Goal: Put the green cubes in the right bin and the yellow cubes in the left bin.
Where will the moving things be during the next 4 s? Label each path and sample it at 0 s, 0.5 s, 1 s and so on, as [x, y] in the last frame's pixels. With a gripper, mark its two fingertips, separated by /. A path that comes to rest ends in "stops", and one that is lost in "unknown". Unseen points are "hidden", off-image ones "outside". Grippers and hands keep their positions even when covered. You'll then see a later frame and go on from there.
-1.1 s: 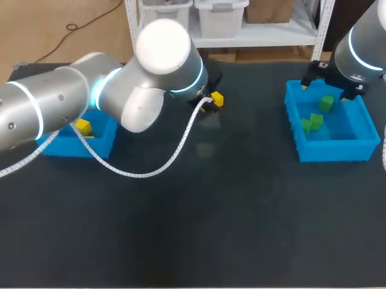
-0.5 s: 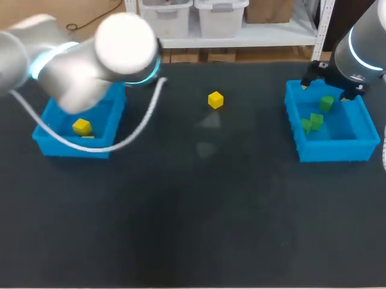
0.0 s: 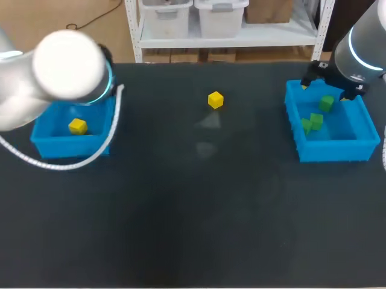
robot's left gripper: [92, 91]/[104, 92] [72, 100]/[91, 103] [109, 67]/[143, 77] [172, 73]/[200, 90] [201, 87]/[224, 106] [210, 95]/[229, 111] [214, 93]/[222, 100] [179, 65]/[188, 71] [121, 59]/[133, 63]

